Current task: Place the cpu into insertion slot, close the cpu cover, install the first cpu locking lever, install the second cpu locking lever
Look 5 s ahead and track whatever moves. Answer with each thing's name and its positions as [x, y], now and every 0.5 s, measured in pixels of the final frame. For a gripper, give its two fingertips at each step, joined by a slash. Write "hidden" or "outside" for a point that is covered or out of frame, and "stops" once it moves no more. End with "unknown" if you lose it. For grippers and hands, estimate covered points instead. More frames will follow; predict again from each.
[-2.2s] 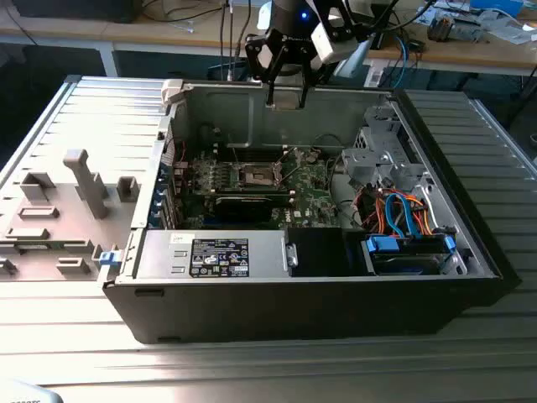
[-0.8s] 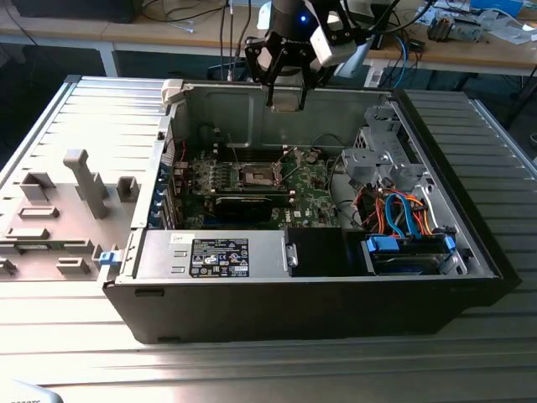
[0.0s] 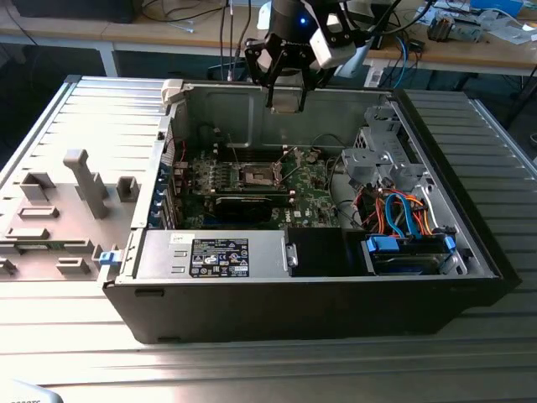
silver CPU chip: [285, 103] [284, 107] [284, 109] [284, 110] [284, 112] stops
gripper: [298, 108]/[271, 106] [297, 111]/[271, 110] [297, 112]/[271, 111] [297, 113]/[271, 112] [297, 115]/[271, 114] [296, 118]/[270, 117] stops

